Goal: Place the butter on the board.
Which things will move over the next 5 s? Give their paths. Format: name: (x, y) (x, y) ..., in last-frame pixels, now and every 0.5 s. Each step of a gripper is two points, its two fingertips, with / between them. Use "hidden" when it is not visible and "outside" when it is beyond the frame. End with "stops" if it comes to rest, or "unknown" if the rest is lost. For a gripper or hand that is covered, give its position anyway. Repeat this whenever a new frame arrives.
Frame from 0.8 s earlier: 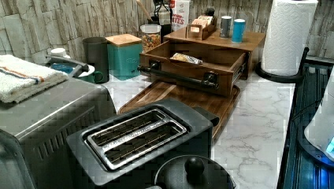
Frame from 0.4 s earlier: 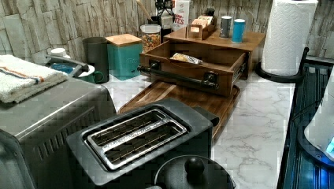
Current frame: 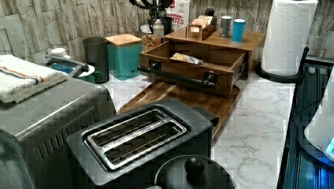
white wrapped butter stick: (159, 29) (173, 57) (187, 85) (196, 108) (187, 108) (191, 111) stops
black two-finger gripper: (152, 28)/(166, 27) (167, 57)/(180, 55) (181, 85)/(194, 83) (191, 108)/(203, 106) (182, 107)/(193, 106) (183, 111)/(200, 111) (173, 110)/(214, 114) (176, 111)/(216, 115) (175, 111)/(216, 115) (172, 109)/(213, 114) (171, 108)/(212, 113)

